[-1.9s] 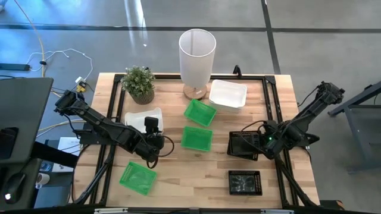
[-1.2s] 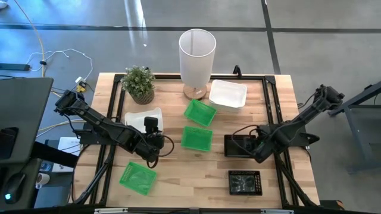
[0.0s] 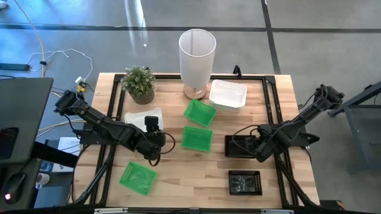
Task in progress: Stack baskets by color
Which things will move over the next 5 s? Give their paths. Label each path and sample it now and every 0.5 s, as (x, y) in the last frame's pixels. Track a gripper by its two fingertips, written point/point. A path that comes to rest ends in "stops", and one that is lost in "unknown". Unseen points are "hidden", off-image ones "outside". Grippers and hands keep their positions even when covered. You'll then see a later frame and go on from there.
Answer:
robot's left gripper: (162, 131)/(162, 139) (162, 131)/(162, 139) (162, 131)/(162, 139) (164, 132)/(164, 140) (164, 132)/(164, 140) (174, 138)/(173, 146) (183, 136)/(181, 145) (187, 112)/(186, 121) (192, 110)/(189, 119) (192, 115)/(189, 123) (191, 115)/(189, 123)
robot's right gripper: (255, 145)/(259, 145) (258, 148)/(261, 148) (258, 144)/(262, 144) (259, 146)/(262, 146) (260, 146)/(263, 145) (250, 135)/(254, 133) (247, 129)/(250, 127) stops

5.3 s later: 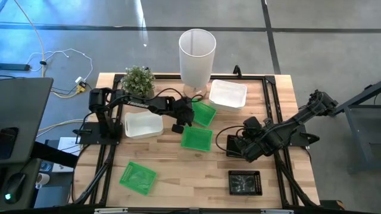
green plastic basket: (199, 112) (198, 112) (196, 114) (196, 121) (197, 128) (196, 133) (197, 136) stops
robot's left gripper: (190, 116)/(189, 121) (188, 119)/(188, 119) (188, 120)/(188, 120) (187, 123)/(187, 123) (187, 137)/(187, 137) (186, 143)/(186, 143) (188, 145)/(188, 145) (188, 143)/(188, 144) (188, 142)/(188, 147) (183, 138)/(182, 143) (160, 133)/(160, 138)

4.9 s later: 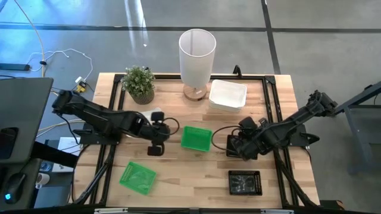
white plastic basket: (143, 124) (143, 124) (143, 124) (143, 124) (143, 124) (143, 124) (145, 122) (151, 122) (156, 121) (157, 119) (159, 113)
robot's left gripper: (168, 133)/(167, 138) (146, 134)/(146, 140) (136, 133)/(136, 141) (129, 135)/(129, 142) (131, 134)/(132, 141) (132, 137)/(133, 139) (135, 137)/(135, 137) (143, 139)/(143, 139) (147, 137)/(147, 137) (146, 131)/(146, 131) (148, 126)/(148, 126)
robot's right gripper: (240, 130)/(243, 128) (235, 127)/(238, 125) (235, 128)/(237, 126) (235, 128)/(237, 126) (234, 127)/(237, 125) (232, 128)/(235, 126) (223, 129)/(226, 127) (209, 129)/(211, 126) (205, 122)/(208, 117) (197, 110)/(202, 105) (192, 108)/(196, 103)

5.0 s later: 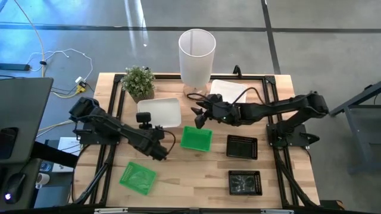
white plastic basket: (159, 113) (163, 112) (164, 113) (165, 113) (168, 114) (171, 117) (174, 120) (176, 122) (184, 123) (204, 116) (225, 103)
robot's left gripper: (148, 126)/(148, 126) (151, 123)/(151, 123) (151, 124)/(151, 124) (151, 126)/(151, 126) (155, 126)/(155, 126) (161, 127)/(161, 133) (164, 132)/(164, 140) (157, 133)/(157, 140) (150, 128)/(151, 136) (143, 119)/(145, 127) (143, 119)/(145, 127)
robot's right gripper: (191, 108)/(196, 104) (183, 109)/(187, 105) (179, 107)/(184, 104) (181, 106)/(182, 105) (183, 105)/(184, 105) (185, 105)/(185, 105) (186, 104)/(186, 104) (185, 103)/(185, 103) (192, 102)/(192, 102) (212, 96)/(212, 96) (240, 84)/(240, 84)

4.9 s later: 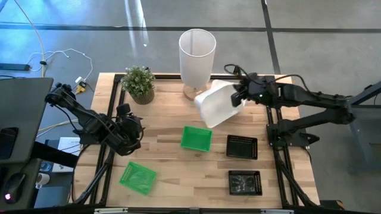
white plastic basket: (220, 105) (235, 96) (235, 89) (230, 87) (230, 89) (230, 90) (232, 92) (234, 92) stops
robot's left gripper: (143, 119)/(145, 127) (143, 119)/(145, 126) (143, 119)/(145, 126) (143, 119)/(145, 127) (143, 119)/(145, 127) (143, 119)/(145, 127) (143, 117)/(145, 124) (143, 114)/(146, 122) (143, 113)/(146, 120) (143, 114)/(145, 121) (141, 127)/(142, 134)
robot's right gripper: (232, 86)/(232, 86) (255, 83)/(255, 83) (256, 83)/(256, 83) (249, 84)/(249, 84) (248, 83)/(248, 83) (246, 81)/(246, 81) (250, 86)/(250, 86) (251, 87)/(251, 87) (251, 87)/(252, 86) (248, 82)/(252, 81) (241, 87)/(245, 86)

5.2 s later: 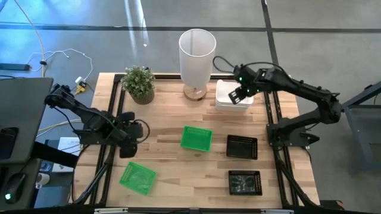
green plastic basket: (138, 178) (138, 178) (138, 178) (138, 178) (138, 178) (138, 178) (140, 176) (145, 171) (158, 157) (163, 146) (164, 140)
robot's left gripper: (139, 133)/(139, 141) (135, 148)/(134, 156) (135, 160)/(133, 168) (136, 162)/(134, 169) (137, 160)/(136, 168) (138, 159)/(137, 166) (135, 159)/(134, 164) (135, 162)/(135, 163) (147, 150)/(147, 150) (150, 139)/(150, 139) (150, 132)/(150, 132)
robot's right gripper: (237, 94)/(240, 92) (226, 110)/(229, 108) (219, 119)/(221, 117) (220, 124)/(222, 121) (220, 130)/(222, 127) (221, 133)/(223, 130) (222, 136)/(223, 132) (220, 136)/(222, 133) (209, 146)/(210, 142) (192, 154)/(193, 150) (185, 145)/(186, 141)

